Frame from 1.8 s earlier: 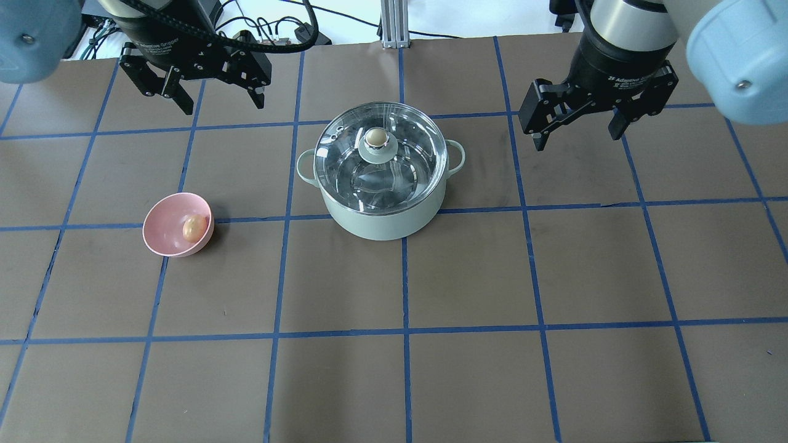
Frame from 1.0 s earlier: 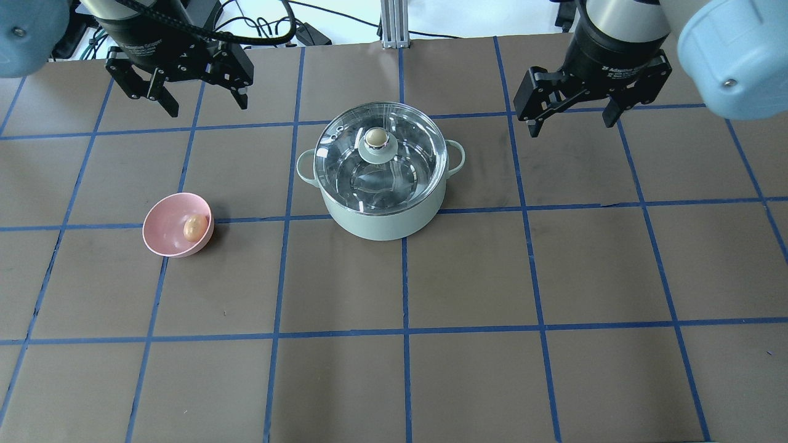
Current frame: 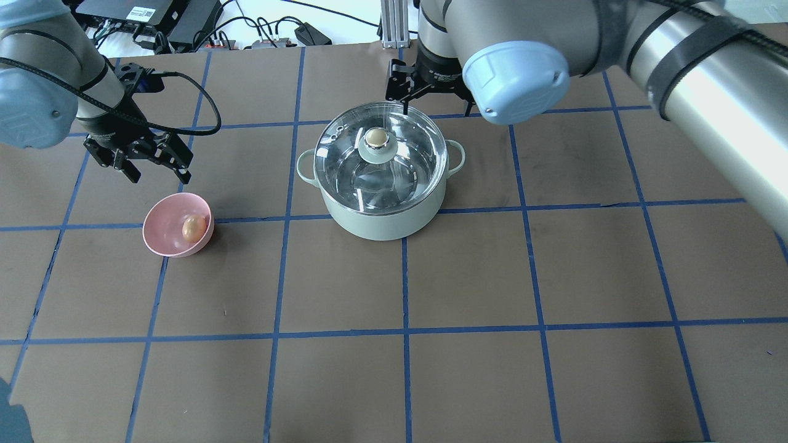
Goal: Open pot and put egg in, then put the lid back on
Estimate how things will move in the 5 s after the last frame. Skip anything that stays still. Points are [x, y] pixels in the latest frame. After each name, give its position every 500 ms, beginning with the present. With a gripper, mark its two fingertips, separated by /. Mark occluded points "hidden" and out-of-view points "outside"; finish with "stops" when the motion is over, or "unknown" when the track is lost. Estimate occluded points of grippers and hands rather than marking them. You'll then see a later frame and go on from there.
glass pot lid: [380, 158] [380, 158] [380, 158] [380, 158] [380, 158] [380, 158] [379, 154] [407, 142] [476, 125] [543, 117] [574, 118]
robot's left gripper: [141, 179]/[187, 179] [151, 193]/[194, 194] [162, 203]/[202, 205] [156, 215]/[197, 219] [159, 224]/[199, 228] [162, 226]/[201, 230] [164, 227]/[203, 231] [166, 227]/[204, 231] [169, 228]/[204, 232] [169, 228]/[204, 232] [175, 230]/[204, 233]
robot's right gripper: [412, 111]/[467, 113] [380, 118]/[431, 126] [362, 127]/[410, 138] [363, 136]/[399, 143] [362, 136]/[395, 143] [363, 137]/[393, 143] [365, 136]/[391, 141] [380, 118]/[408, 121] [462, 96]/[491, 98] [530, 90]/[560, 91] [562, 93]/[592, 93]

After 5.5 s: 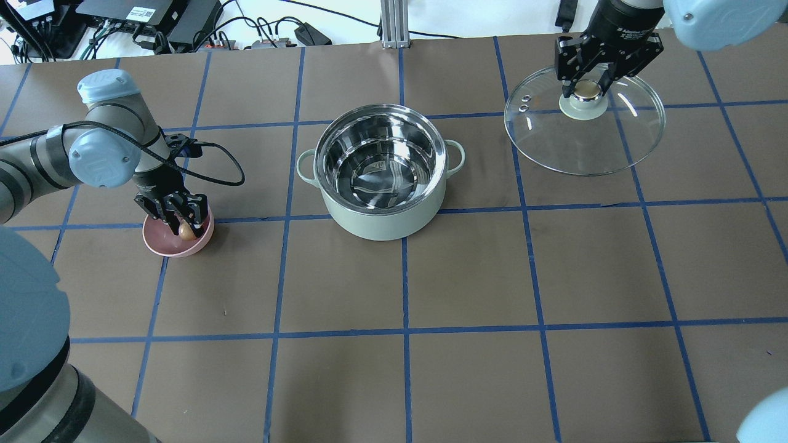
glass pot lid: [585, 119] [592, 121] [596, 122] [596, 122] [596, 122] [596, 122] [596, 122] [596, 122] [596, 122] [592, 121] [544, 120]
brown egg: [186, 229] [176, 222] [184, 199] [266, 158] [345, 153] [387, 161] [393, 170] [391, 173] [389, 177] [409, 178] [414, 181]
robot's left gripper: [181, 232]/[200, 234] [177, 227]/[196, 229] [172, 205]/[193, 205] [258, 155]/[281, 156] [354, 154]/[376, 153] [381, 162]/[402, 161] [385, 172]/[406, 172] [382, 176]/[403, 176] [376, 175]/[399, 175] [352, 168]/[400, 167] [290, 172]/[350, 172]
robot's right gripper: [569, 95]/[599, 94] [580, 98]/[609, 96] [581, 98]/[611, 96] [581, 98]/[611, 96] [581, 98]/[611, 96] [581, 98]/[611, 97] [581, 98]/[611, 97] [581, 98]/[611, 97] [581, 98]/[610, 97] [579, 98]/[608, 97] [552, 90]/[582, 91]

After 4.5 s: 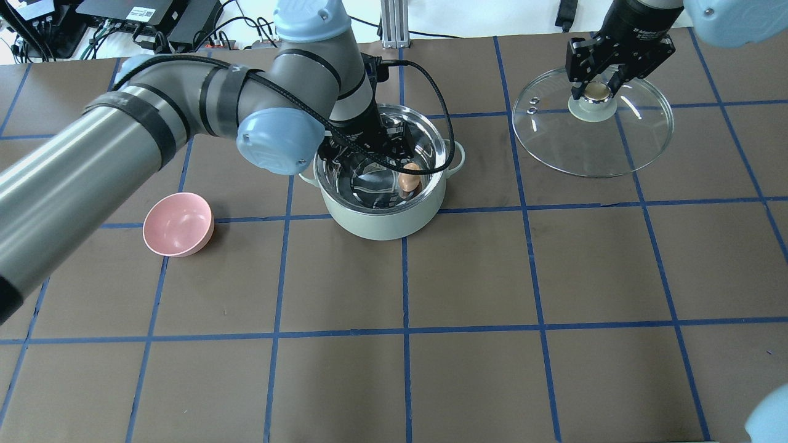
glass pot lid: [592, 121] [544, 120] [486, 123] [421, 137] [383, 151] [379, 155] stops
robot's left gripper: [352, 168]/[400, 167] [290, 172]/[350, 172] [212, 171]/[278, 170] [182, 158]/[245, 156] stops
robot's right gripper: [579, 98]/[608, 97] [552, 90]/[582, 91] [474, 95]/[504, 99] [403, 111]/[430, 118] [370, 125]/[397, 133] [368, 130]/[394, 138] [366, 131]/[392, 139] stops

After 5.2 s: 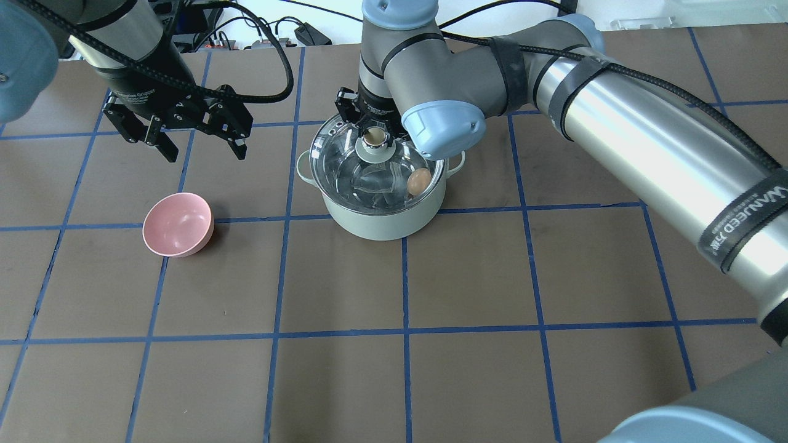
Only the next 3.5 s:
robot's right gripper: [365, 135]/[390, 144] [355, 129]/[402, 144] [387, 117]/[438, 127] [478, 104]/[539, 109] [520, 96]/[589, 99] [523, 103]/[592, 105] stops

